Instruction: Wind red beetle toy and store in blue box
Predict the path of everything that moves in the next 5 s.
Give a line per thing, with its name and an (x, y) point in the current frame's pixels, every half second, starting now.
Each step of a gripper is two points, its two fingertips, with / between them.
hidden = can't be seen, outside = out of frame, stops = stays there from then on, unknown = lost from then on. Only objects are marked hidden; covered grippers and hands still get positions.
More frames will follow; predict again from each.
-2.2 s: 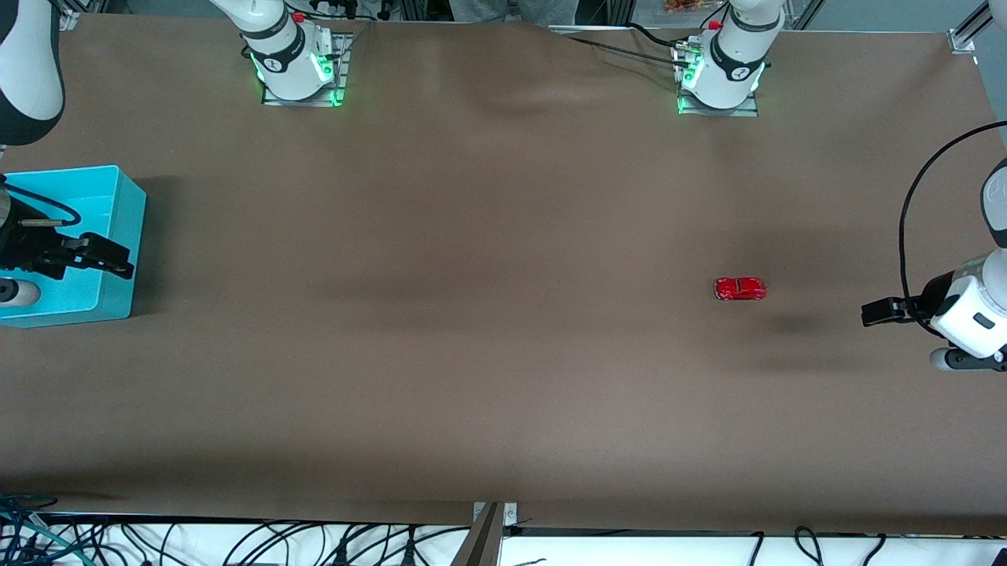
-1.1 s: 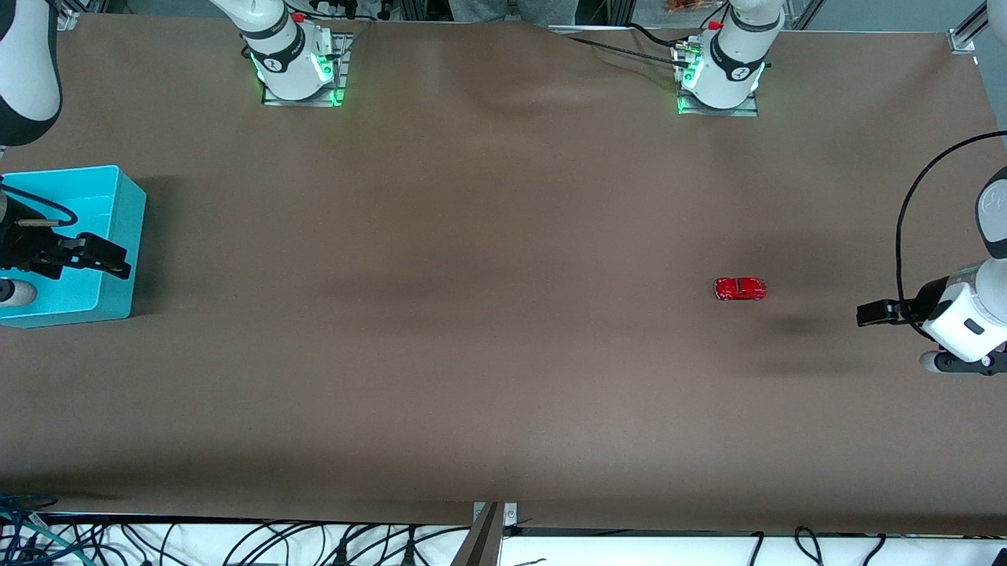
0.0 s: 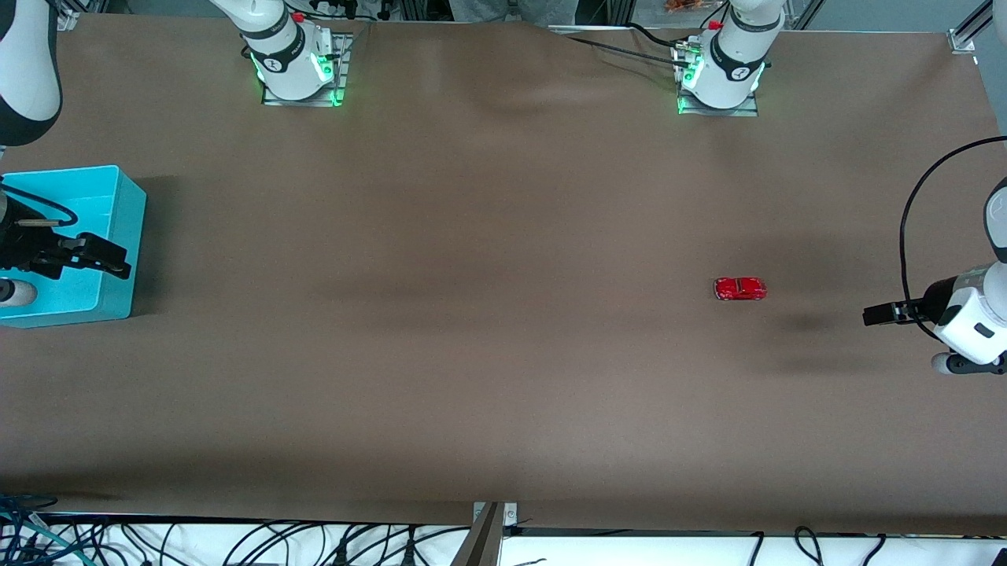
red beetle toy car: (740, 289) (740, 289) (740, 289) (740, 289) (740, 289) (740, 289) (740, 288) (731, 287) (716, 290) (717, 292) (739, 292)
right gripper: (865, 324)/(864, 311) (859, 327)/(854, 314) (850, 336)/(840, 321) (802, 338)/(804, 303) (760, 325)/(765, 278) (740, 310)/(741, 271) (740, 303)/(740, 274) (732, 301)/(732, 274) (717, 303)/(717, 276) (718, 304)/(718, 278) (740, 305)/(740, 278)

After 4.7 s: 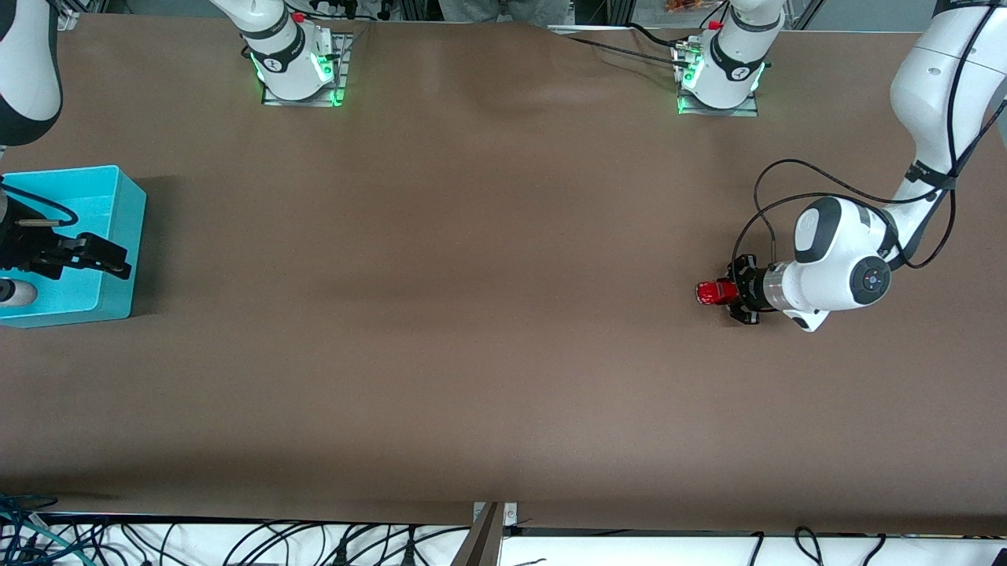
red beetle toy car: (721, 292) (751, 292) (759, 292) (767, 292) (776, 292) (777, 292) (744, 291) (598, 283) (400, 277) (261, 277) (186, 278)
right gripper: (722, 305)/(722, 278) (752, 305)/(752, 278) (760, 305)/(760, 278) (769, 305)/(769, 278) (777, 305)/(777, 278) (779, 305)/(779, 278) (774, 308)/(776, 275) (799, 305)/(798, 270) (798, 307)/(796, 275) (793, 327)/(802, 291) (796, 349)/(813, 335)

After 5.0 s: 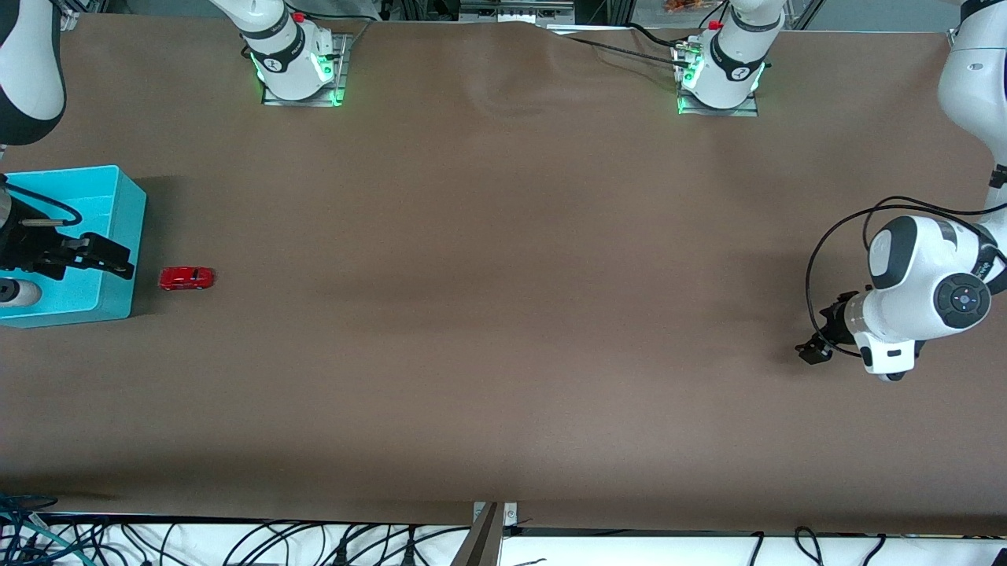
left gripper: (134, 274)/(129, 255) (133, 274)/(128, 255) (129, 275)/(124, 257) (125, 273)/(120, 257) (132, 278)/(127, 265) (151, 285)/(148, 275) (161, 285)/(157, 275) (164, 285)/(165, 272) (164, 288)/(165, 269) (162, 291)/(164, 266) (171, 293)/(171, 266)
right gripper: (796, 349)/(813, 335) (807, 365)/(810, 353) (824, 373)/(819, 361) (824, 371)/(821, 359) (793, 364)/(790, 350) (771, 346)/(768, 330) (837, 343)/(834, 324) (834, 343)/(831, 324) (850, 349)/(847, 325) (851, 347)/(848, 325) (842, 346)/(837, 323)

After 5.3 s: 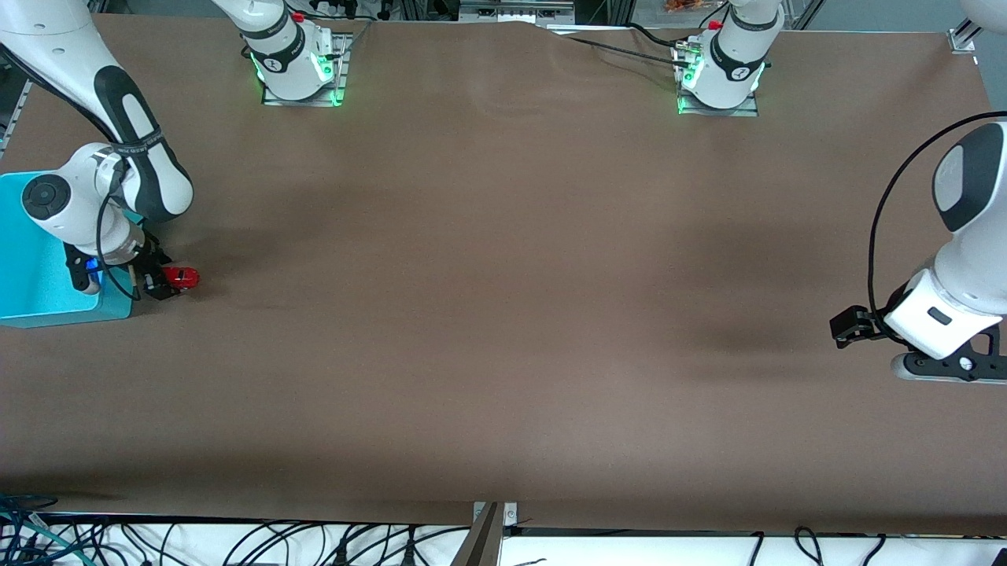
red beetle toy car: (173, 278) (175, 278) (170, 278) (157, 259) (138, 233) (76, 203) (73, 203) (64, 210) (72, 222) (77, 227) (82, 230)
left gripper: (176, 294)/(176, 266) (173, 291)/(170, 269) (164, 291)/(161, 267) (154, 272)/(147, 253) (140, 247)/(134, 233) (90, 211)/(87, 201) (87, 210)/(84, 200) (77, 215)/(76, 206) (85, 229)/(83, 219) (88, 234)/(88, 224) (93, 237)/(93, 226)
right gripper: (837, 346)/(831, 322) (824, 338)/(817, 314) (795, 299)/(788, 274) (774, 286)/(768, 261) (752, 291)/(746, 269) stops

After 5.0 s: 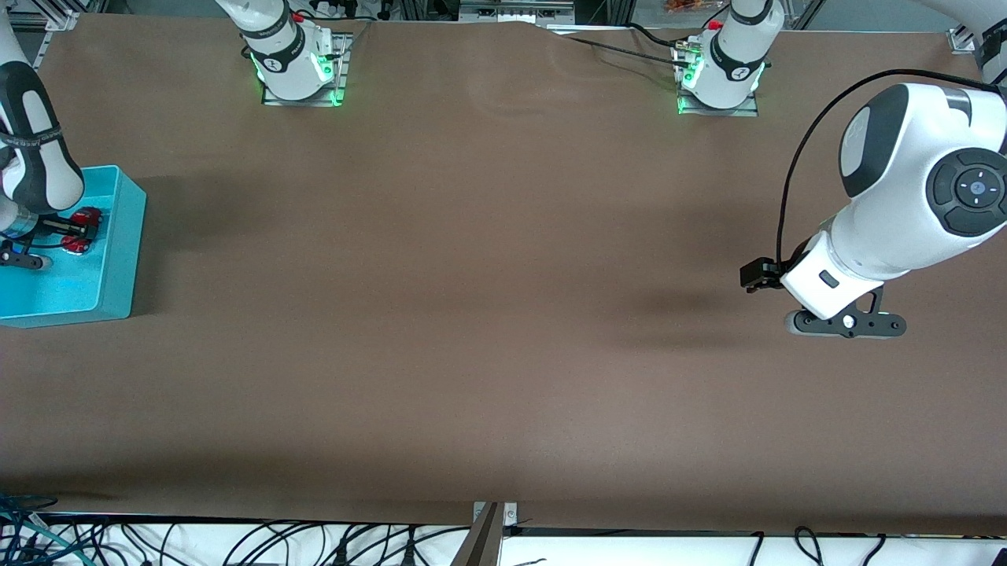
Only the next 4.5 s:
left gripper: (93, 237)/(93, 226) (101, 239)/(99, 225) (88, 225)/(85, 217) (71, 207)/(68, 200) (58, 195)/(55, 188) (60, 189)/(56, 178) (100, 194)/(94, 180) (146, 204)/(141, 190) (161, 206)/(158, 190) (165, 205)/(162, 188)

